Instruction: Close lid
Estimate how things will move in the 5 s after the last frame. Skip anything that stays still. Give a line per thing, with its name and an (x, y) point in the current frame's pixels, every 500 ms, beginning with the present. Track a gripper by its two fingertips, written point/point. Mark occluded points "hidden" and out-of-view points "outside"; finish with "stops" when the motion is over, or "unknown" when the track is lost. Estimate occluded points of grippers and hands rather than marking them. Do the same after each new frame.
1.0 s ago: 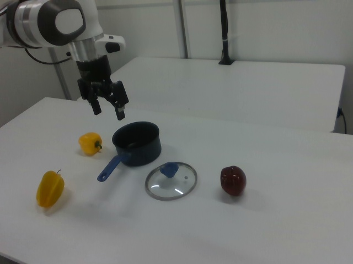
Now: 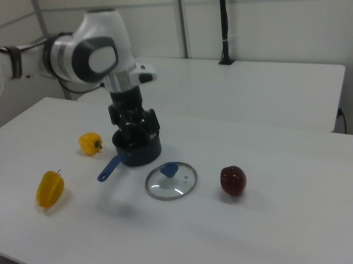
glass lid with blue knob: (171, 180) (171, 180) (171, 181) (172, 180) (171, 167) (168, 154) (157, 142) (145, 129) (141, 129) (138, 132) (135, 133)
black two-finger gripper: (127, 138)/(153, 138) (146, 156)/(170, 161) (158, 166)/(178, 172) (164, 168)/(179, 173) (163, 155)/(178, 160) (160, 143)/(176, 147) (148, 131)/(164, 134) (137, 118)/(151, 121) (132, 119)/(147, 122) (129, 121)/(144, 124) (126, 123)/(141, 126)

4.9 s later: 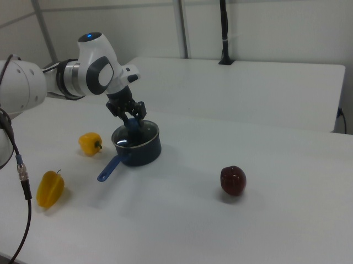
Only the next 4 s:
black two-finger gripper: (126, 123)/(141, 126) (126, 123)/(141, 126) (126, 123)/(141, 126) (126, 123)/(141, 126) (126, 123)/(141, 126) (126, 123)/(141, 126) (121, 122)/(138, 125) (106, 118)/(126, 121) (93, 114)/(116, 117)

